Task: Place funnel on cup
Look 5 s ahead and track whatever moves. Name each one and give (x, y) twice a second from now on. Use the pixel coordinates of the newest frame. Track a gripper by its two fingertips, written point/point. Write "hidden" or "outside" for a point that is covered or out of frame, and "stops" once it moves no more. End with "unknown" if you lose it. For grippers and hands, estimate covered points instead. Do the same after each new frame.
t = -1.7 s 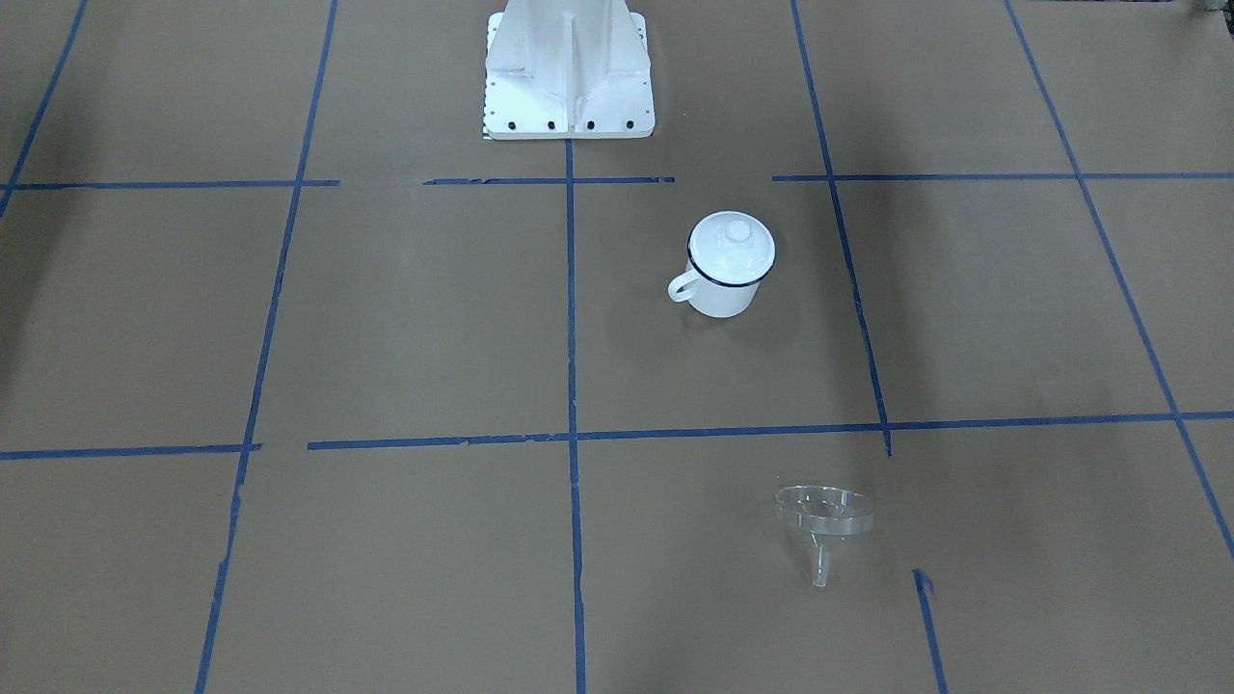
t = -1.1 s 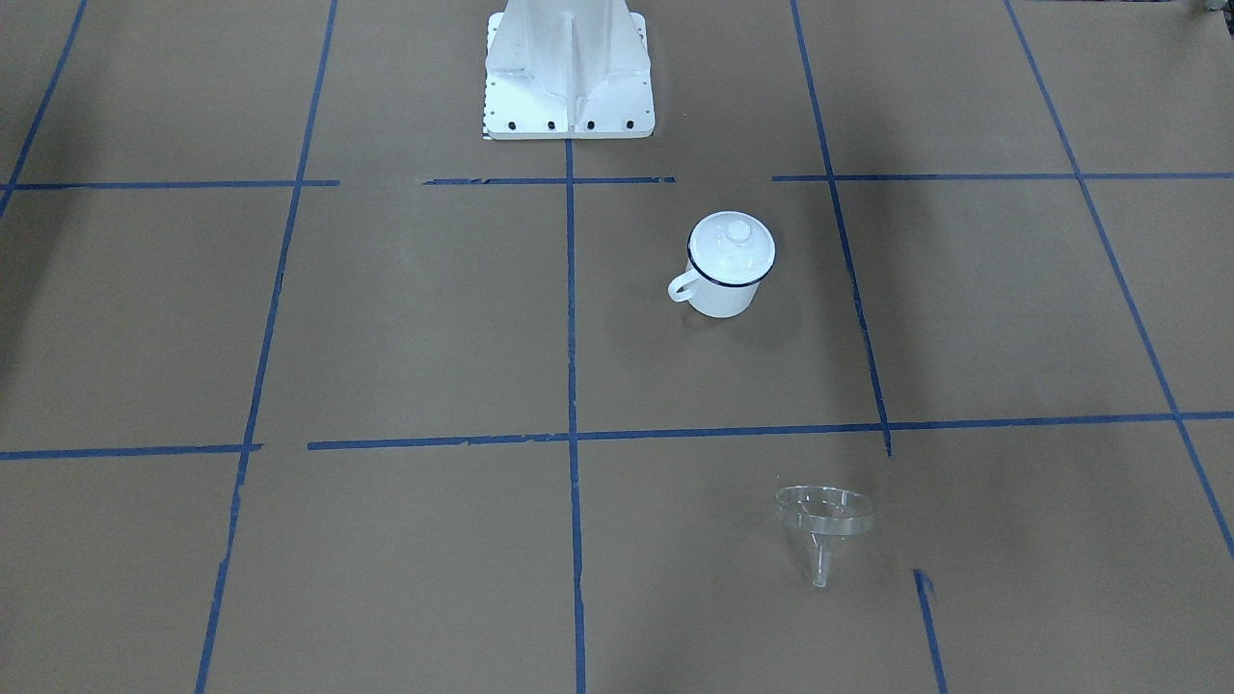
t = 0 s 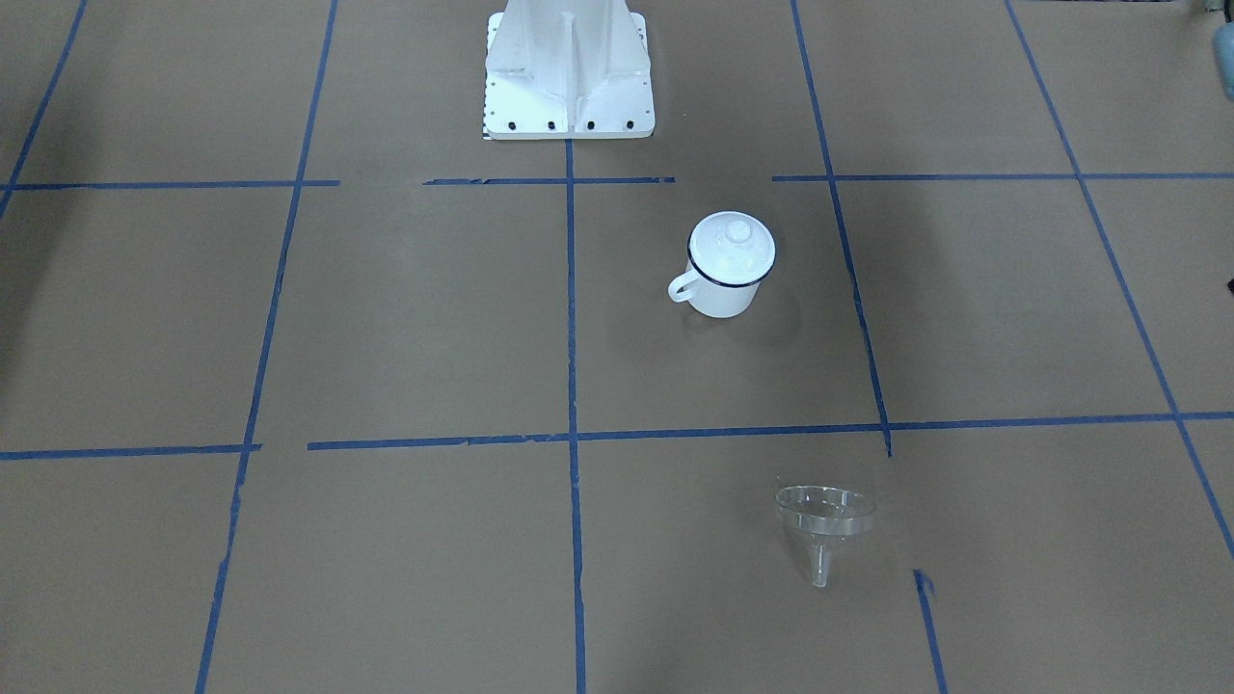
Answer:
robot's left gripper: outside/(1232, 294) (1030, 323)/(961, 317) (815, 256)/(748, 260) (768, 236)/(702, 245) (769, 238)/(704, 249) (761, 234)/(698, 243) (751, 234)/(701, 241) (759, 230)/(710, 238) (761, 222)/(712, 230) (759, 225)/(715, 233) (752, 227)/(719, 233)

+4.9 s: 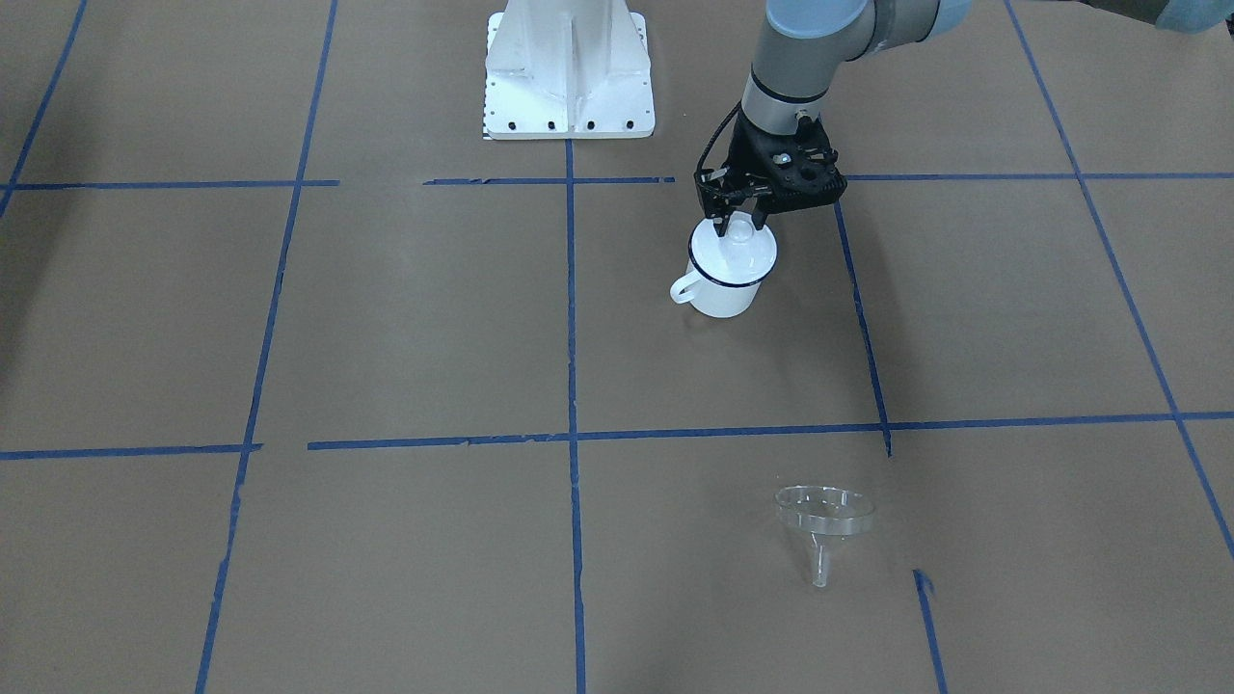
white round lid with knob: (735, 247) (782, 217) (827, 190) (823, 207) (819, 224) (818, 233) stops
robot's left gripper: (755, 227)/(717, 233) (754, 225)/(730, 228) (848, 168)/(821, 168) (894, 196)/(871, 195) (845, 213)/(824, 213) (829, 220)/(808, 220) (844, 217)/(795, 217) (868, 238)/(810, 240) (875, 315)/(846, 343) (853, 439)/(852, 487) (850, 499)/(855, 551)

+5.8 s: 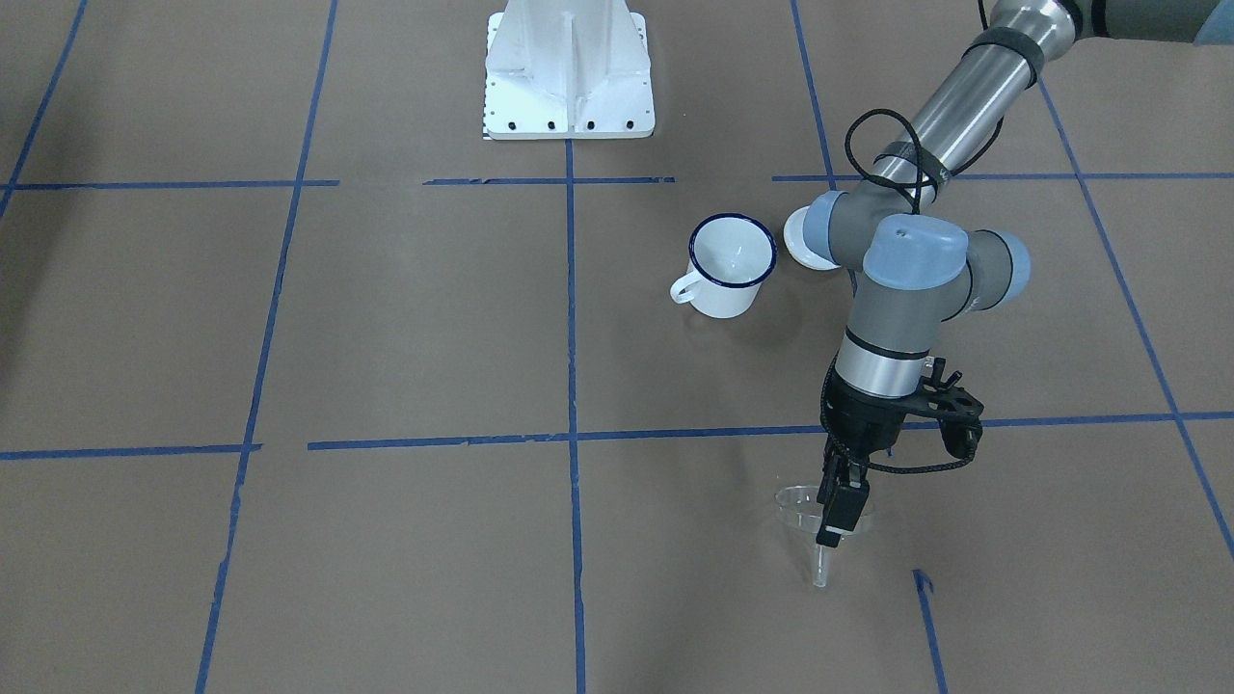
clear funnel: (823, 522) (824, 512) (819, 480) (802, 398) (791, 297) (780, 197) (761, 191) (740, 224) (734, 235) stops
robot's left gripper: (827, 501)/(827, 544) (825, 524)/(825, 533) (824, 524)/(824, 527) (802, 408)/(802, 411) (777, 231)/(775, 233) (736, 175)/(733, 177) (730, 218)/(727, 221) (703, 239)/(699, 241) (705, 245)/(702, 247) (702, 255)/(699, 257) (699, 255)/(696, 257)

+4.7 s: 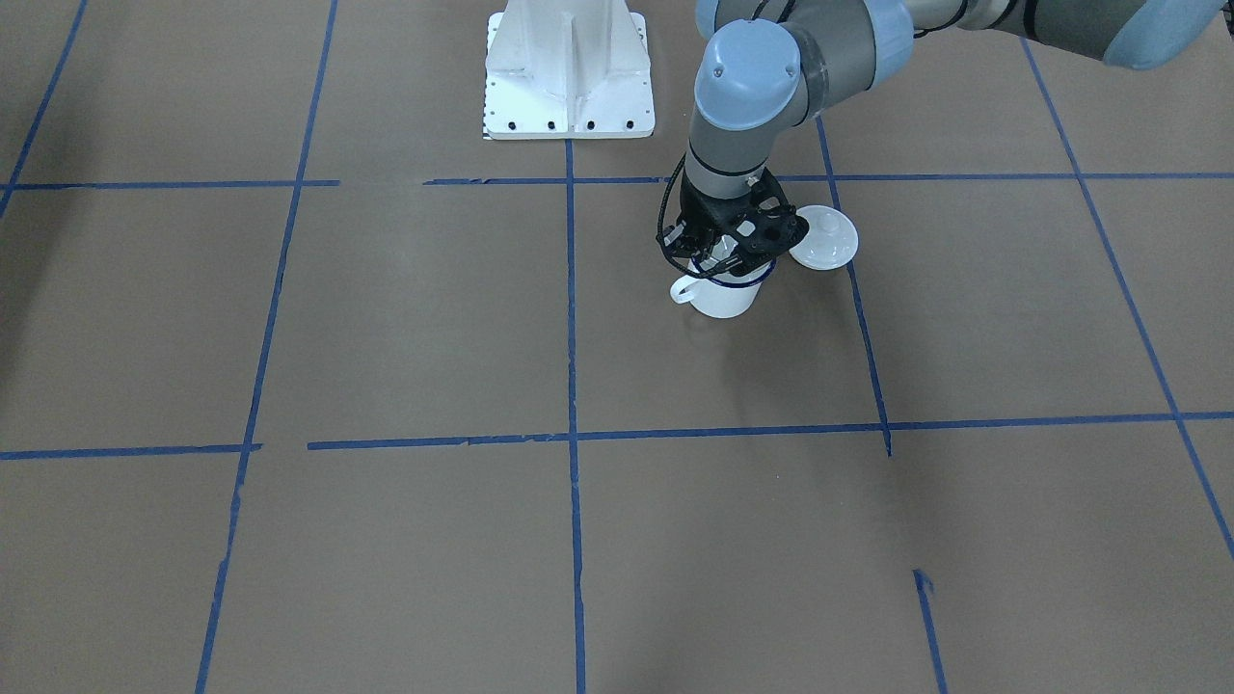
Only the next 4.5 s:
robot's left gripper: (701, 256)/(698, 258) (704, 251)/(689, 260) (736, 228)/(676, 255) (878, 233)/(806, 237) (1155, 251)/(1070, 243) outside outside outside stops

